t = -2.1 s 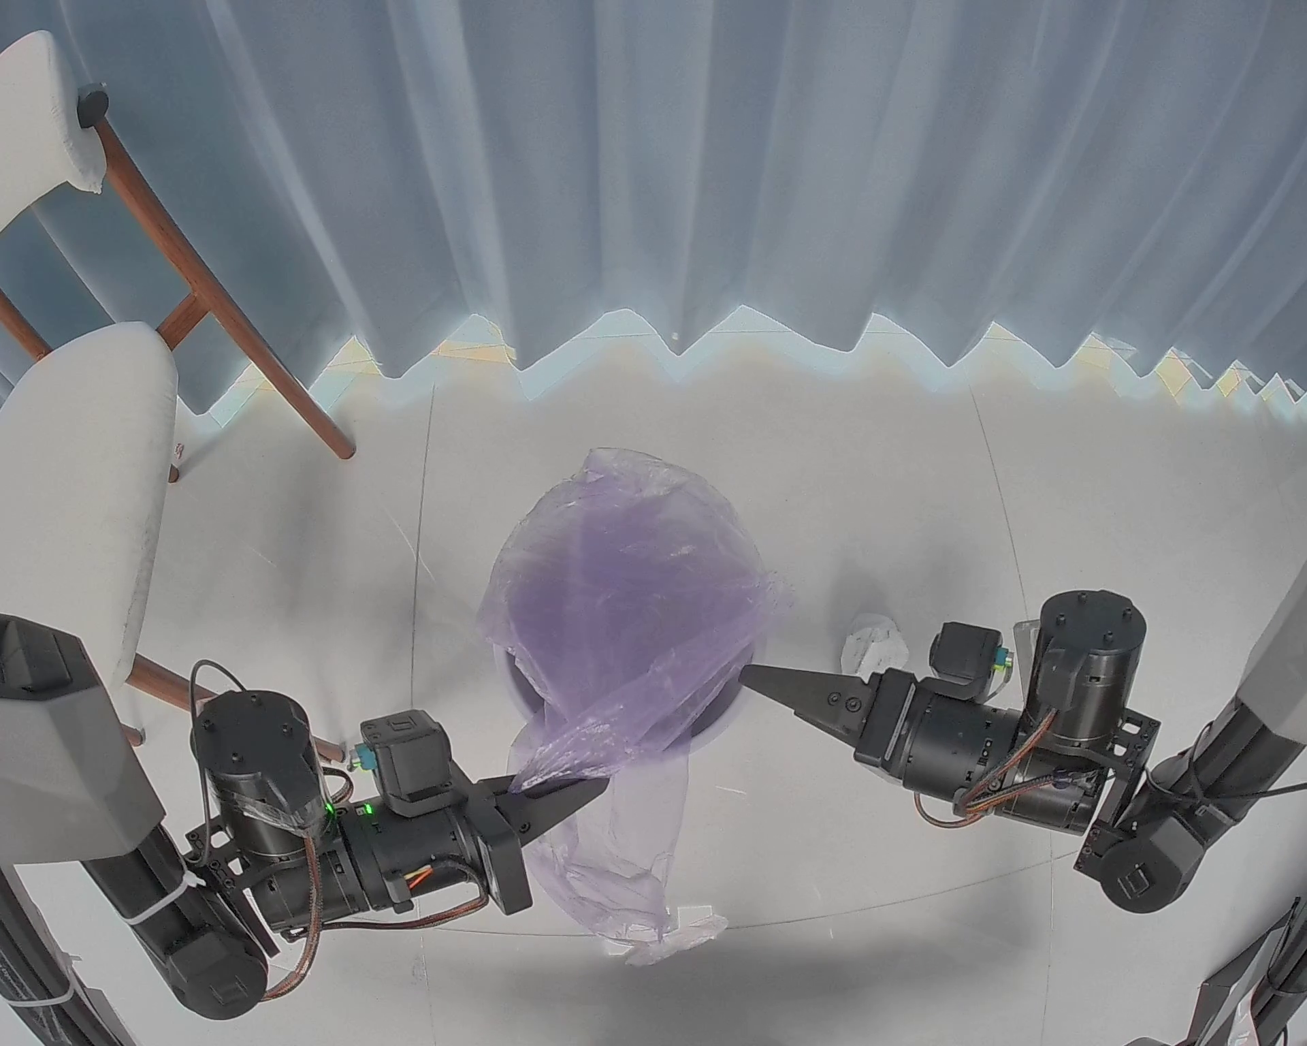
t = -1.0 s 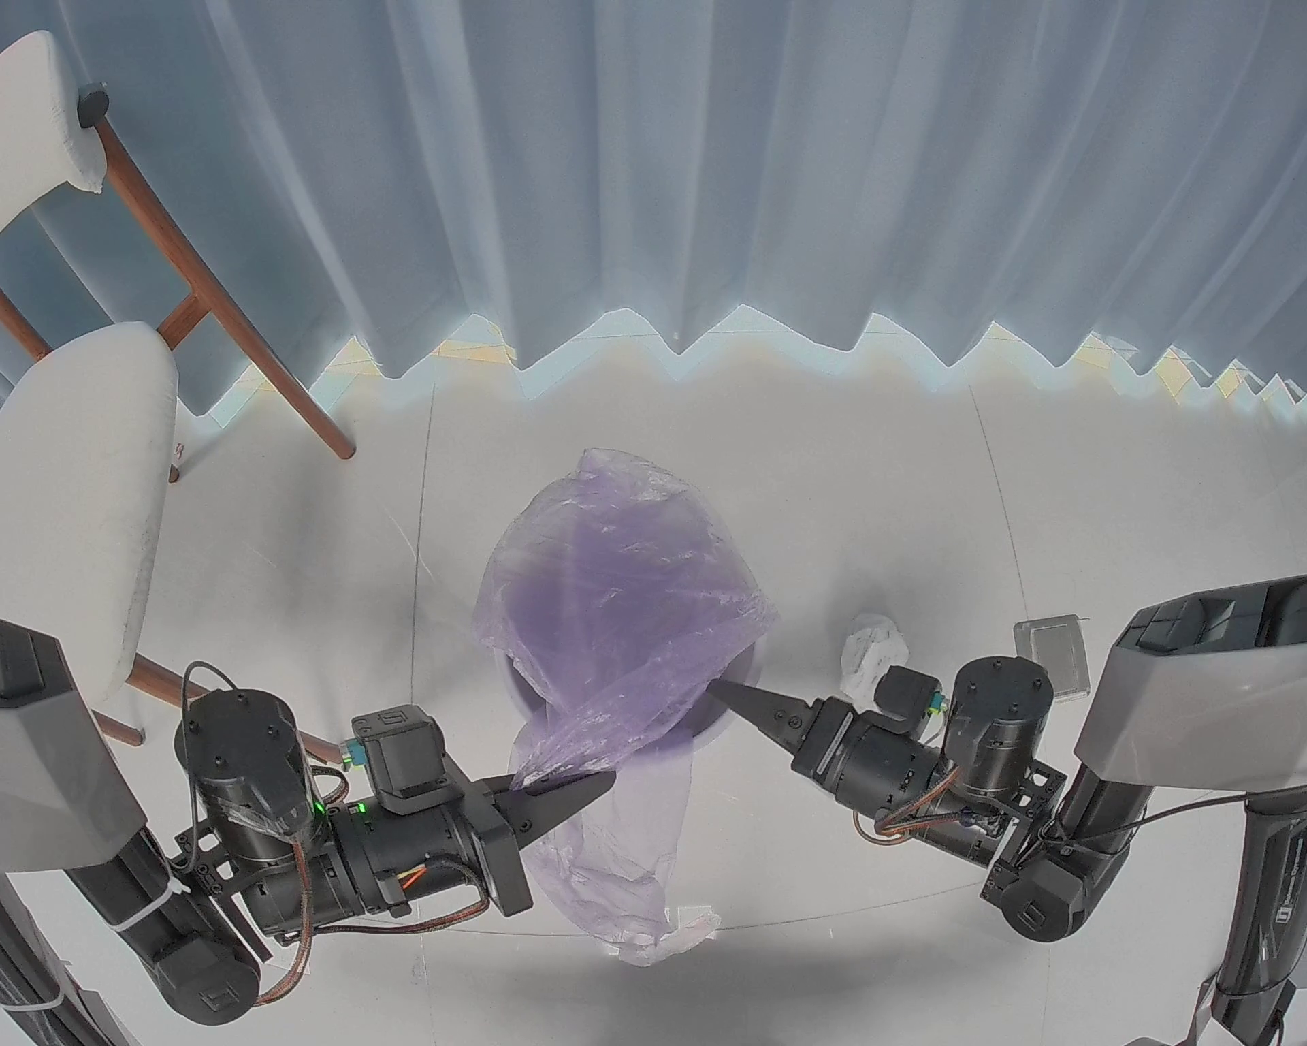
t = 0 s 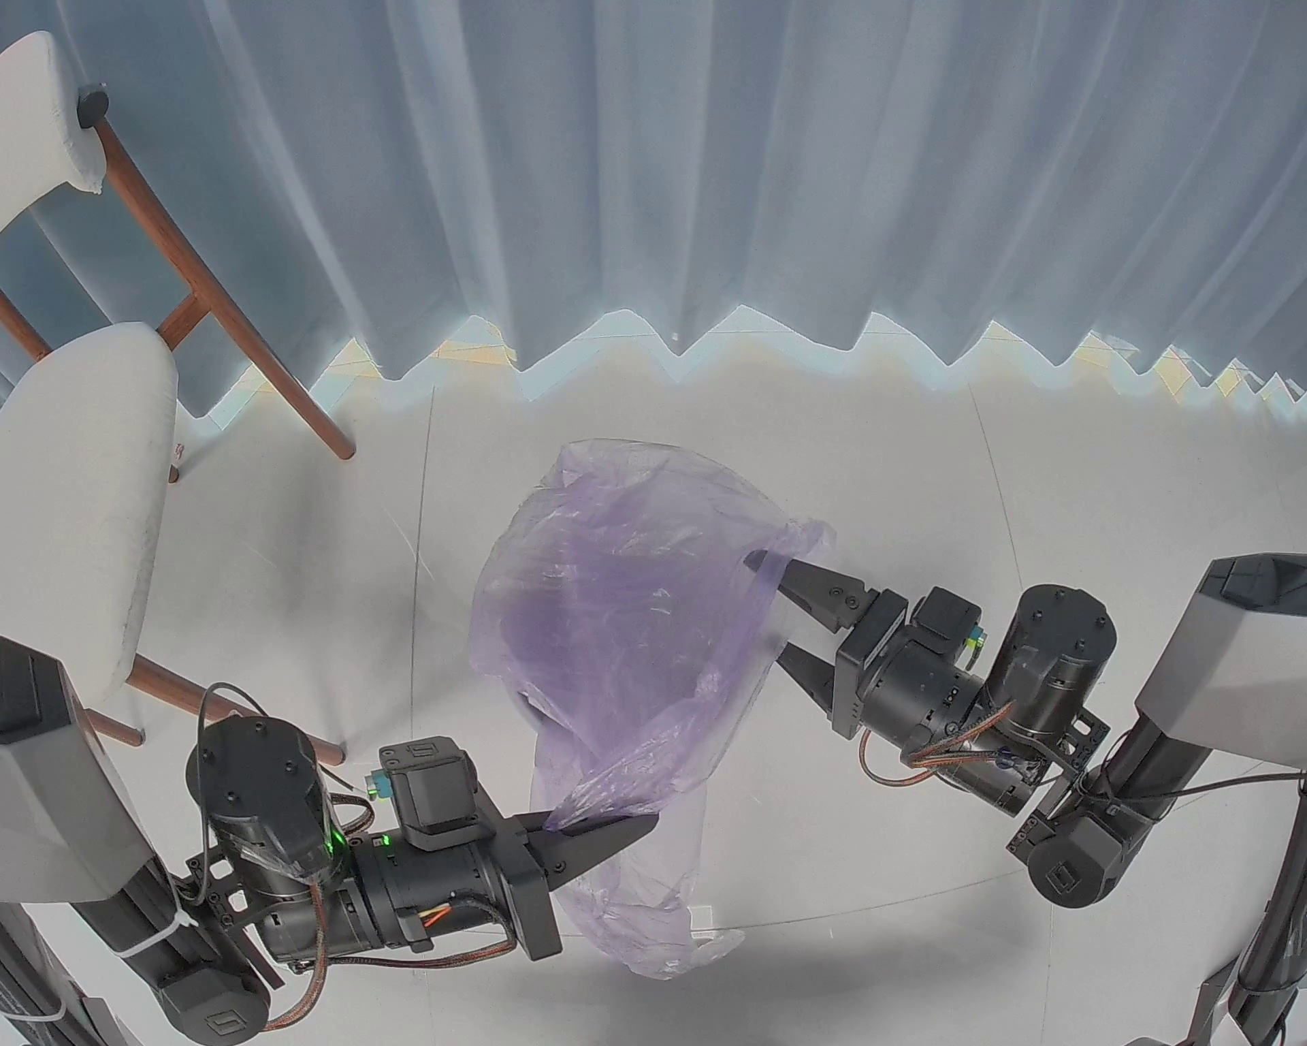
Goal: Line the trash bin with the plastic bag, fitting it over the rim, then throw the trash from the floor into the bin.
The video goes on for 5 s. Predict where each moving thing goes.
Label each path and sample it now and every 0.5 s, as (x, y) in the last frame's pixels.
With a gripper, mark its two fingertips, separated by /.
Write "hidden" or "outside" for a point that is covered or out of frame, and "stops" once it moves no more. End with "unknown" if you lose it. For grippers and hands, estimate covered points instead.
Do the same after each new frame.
purple plastic bag: (633, 664) (639, 666) (644, 667) (651, 671) (661, 678) (665, 675) (669, 673) (671, 672) (667, 671) stops
robot's left gripper: (647, 811)/(652, 815) (671, 831)/(676, 836) (659, 805)/(664, 809) (652, 781)/(657, 785) (655, 787)/(659, 790) (612, 761)/(692, 805) (575, 753)/(661, 790) (576, 813)/(665, 868) (585, 803)/(675, 856) (589, 787)/(665, 829) (624, 765)/(629, 766)
robot's right gripper: (756, 566)/(770, 646) (741, 561)/(749, 647) (750, 592)/(751, 597) (767, 624)/(769, 626) (768, 679)/(770, 681) (765, 694)/(768, 695) (783, 664)/(785, 666) (792, 648)/(795, 650) (780, 654)/(783, 656) stops

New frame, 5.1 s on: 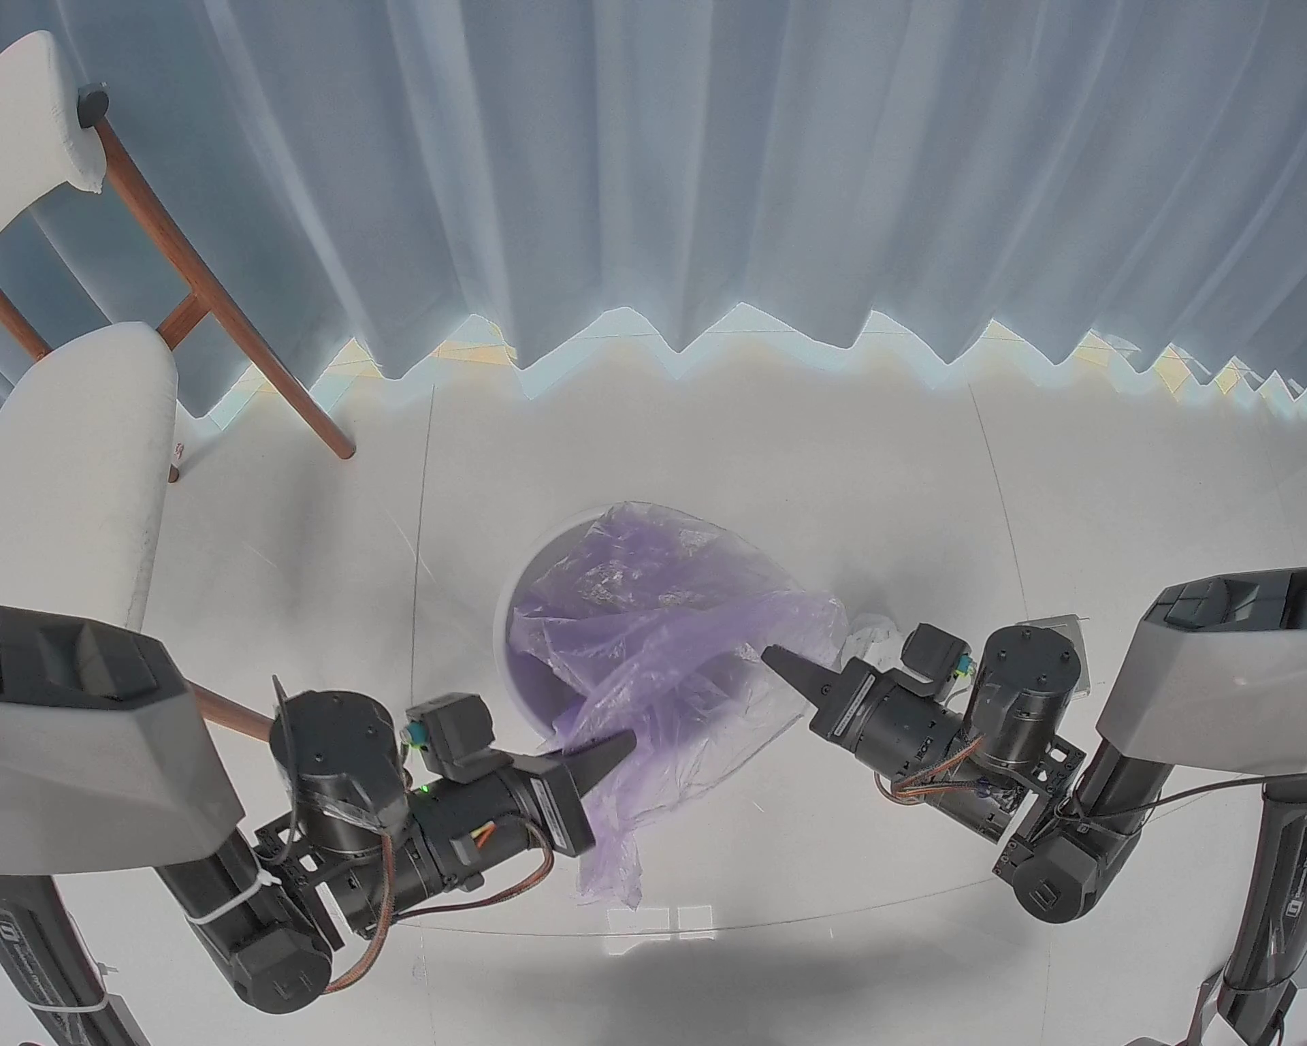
purple plastic bag: (662, 666) (662, 668) (648, 690) (662, 719) (674, 719) (664, 677) (655, 665) (653, 680) (656, 683) (655, 675) (653, 670)
robot's left gripper: (626, 738)/(630, 739) (580, 602)/(584, 600) (543, 641)/(546, 640) (571, 641)/(575, 639) (564, 624)/(568, 622) (531, 572)/(533, 568) (501, 560)/(502, 556) (490, 571)/(492, 568) (488, 589)/(489, 585) (481, 584)/(483, 580) (477, 581)/(479, 577)
robot's right gripper: (771, 659)/(774, 661) (780, 683)/(783, 684) (780, 686)/(783, 687) (790, 680)/(793, 682) (809, 678)/(812, 680) (839, 620)/(841, 624) (860, 574)/(861, 578) (865, 565)/(866, 569) (860, 548)/(868, 602) (821, 604)/(843, 680) (771, 677)/(793, 724)

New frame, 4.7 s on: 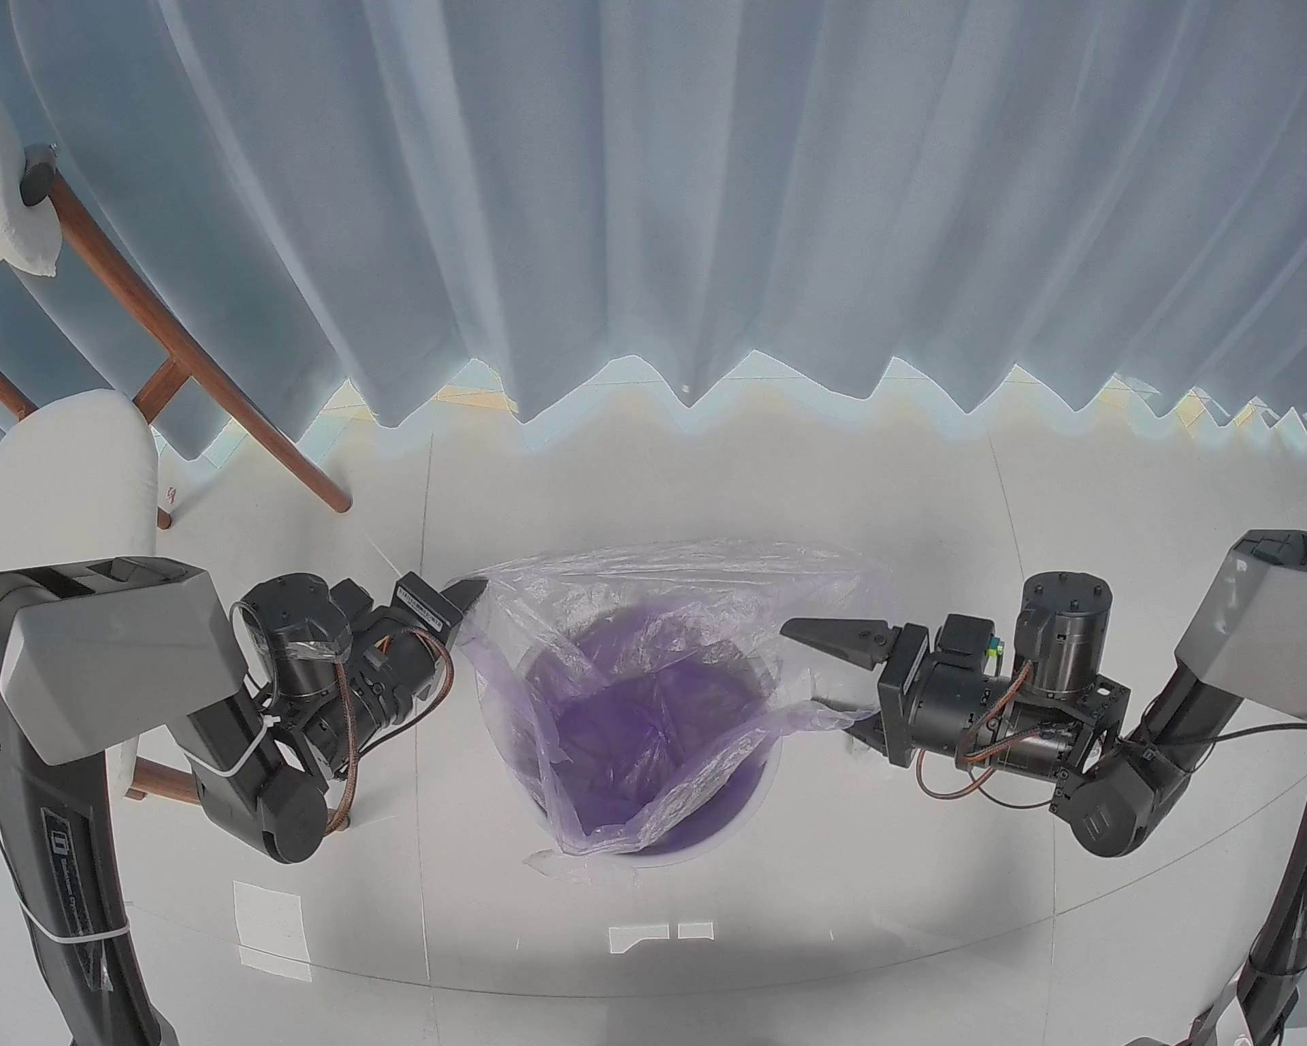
purple plastic bag: (653, 674) (653, 668) (654, 653) (656, 644) (656, 661) (655, 680) (651, 705) stops
robot's left gripper: (481, 583)/(482, 579) (474, 581)/(476, 577) (461, 569)/(463, 565) (451, 572)/(452, 568) (456, 616)/(457, 613) (464, 656)/(466, 652) (465, 707)/(467, 705) (465, 740)/(467, 738) (468, 751)/(470, 748) stops
robot's right gripper: (789, 636)/(816, 709) (784, 718)/(787, 723) (848, 602)/(850, 606) (851, 609)/(852, 613) (840, 653)/(842, 656) (837, 681)/(838, 684) (827, 730)/(829, 733) (827, 765)/(832, 767) (801, 711)/(825, 767) (805, 666)/(820, 732) (733, 662)/(754, 740)

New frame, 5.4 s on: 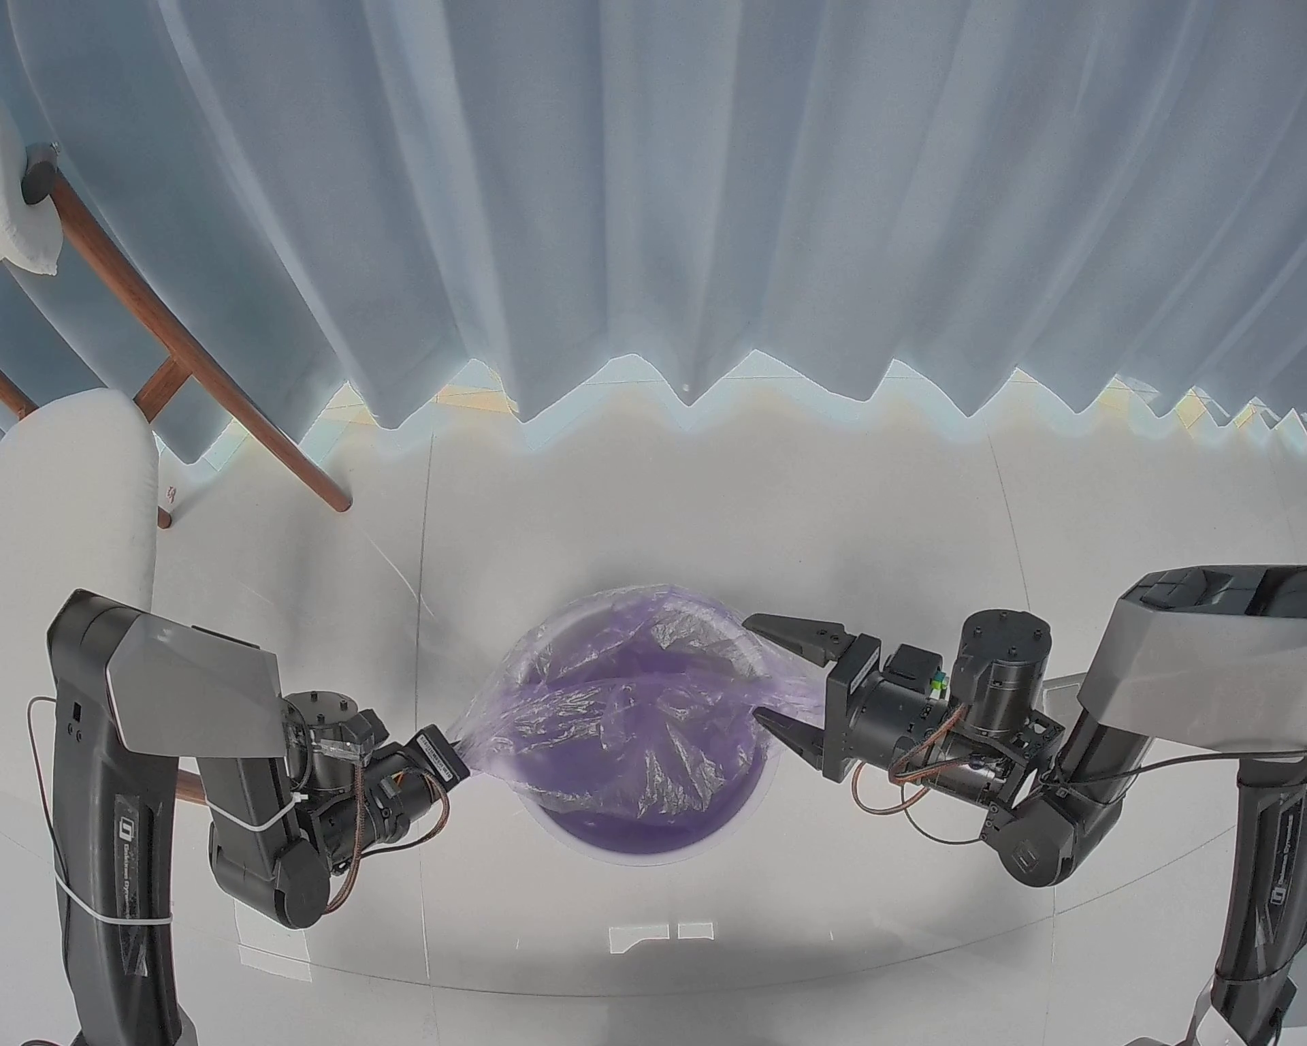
purple plastic bag: (643, 709) (644, 709) (649, 710) (653, 715) (655, 715) (656, 715) (656, 717) (656, 719) (649, 729) (646, 755) (647, 770)
robot's left gripper: (476, 745)/(478, 743) (472, 743)/(475, 741) (465, 751)/(482, 735) (422, 718)/(458, 658) (449, 698)/(513, 689) (561, 666)/(628, 734) (585, 673)/(650, 741) (619, 738)/(624, 743) (587, 841)/(590, 846) (561, 937)/(564, 941) (546, 980)/(549, 984)
robot's right gripper: (751, 630)/(760, 718) (764, 684)/(764, 691) (758, 747)/(760, 750) (752, 816)/(755, 818) (751, 822)/(754, 824) (750, 823)/(753, 825) (745, 827)/(748, 828) (745, 825)/(748, 827) (744, 845)/(748, 847) (760, 932)/(764, 931) (784, 920)/(788, 919)

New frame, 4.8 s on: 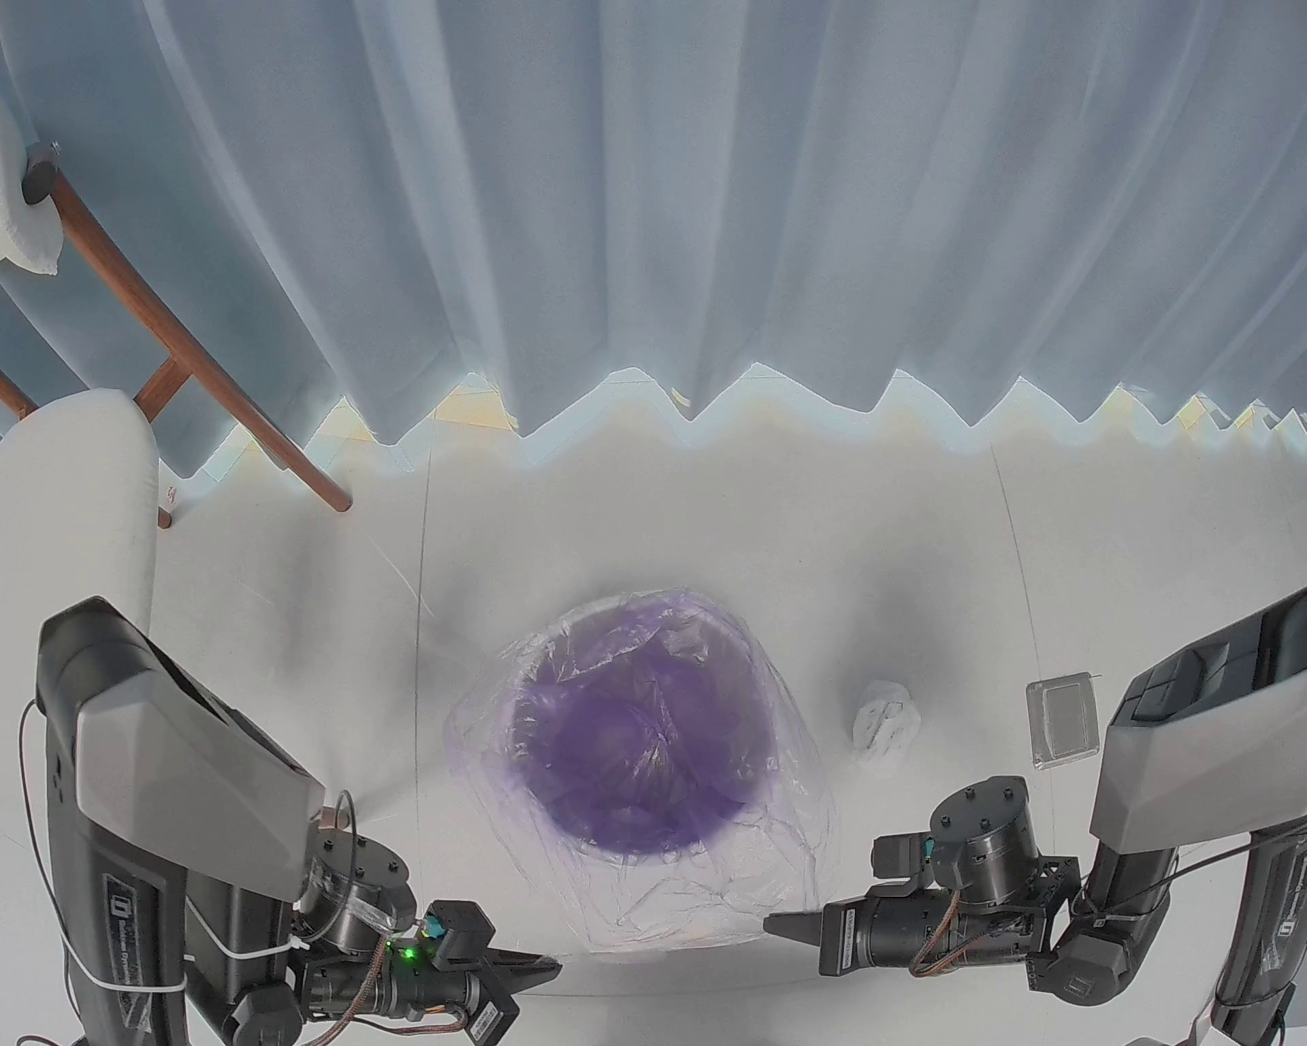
robot's left gripper: (553, 964)/(556, 969) (535, 986)/(538, 990) (523, 978)/(529, 985) (493, 925)/(582, 977) (498, 829)/(591, 845) (455, 907)/(544, 889) (457, 879)/(539, 852) (479, 843)/(535, 821) (487, 874)/(492, 873) (489, 879)/(493, 877) (441, 886)/(520, 863)
robot's right gripper: (773, 928)/(777, 927) (784, 920)/(788, 919) (787, 893)/(795, 892) (749, 913)/(831, 900) (750, 942)/(827, 924) stops

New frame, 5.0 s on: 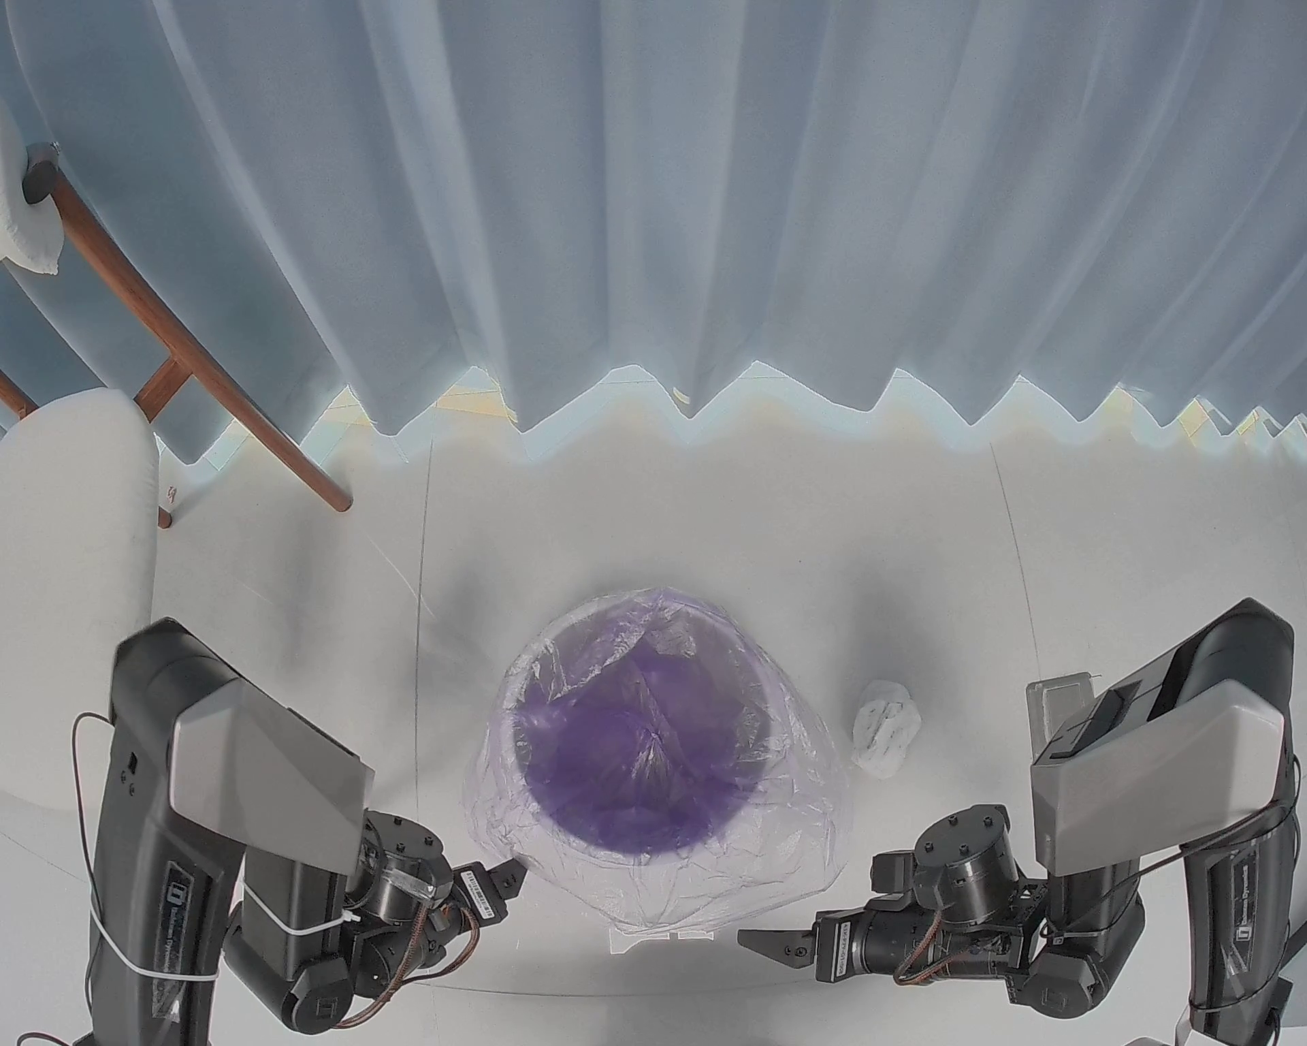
robot's left gripper: (441, 886)/(520, 863) (402, 805)/(485, 772) (394, 733)/(466, 694) (472, 373)/(518, 267) (494, 372)/(561, 265) (466, 338)/(526, 222) (446, 318)/(497, 191) (450, 332)/(503, 208) (478, 363)/(540, 247) (480, 367)/(543, 252) (489, 390)/(556, 283)
robot's right gripper: (747, 940)/(824, 922) (748, 948)/(825, 930) (750, 920)/(824, 903) (734, 813)/(800, 822) (751, 697)/(811, 762) (789, 552)/(808, 638) (796, 685)/(846, 723) (787, 771)/(847, 769) (797, 802)/(802, 802) (822, 780)/(826, 780) (813, 801)/(816, 801)

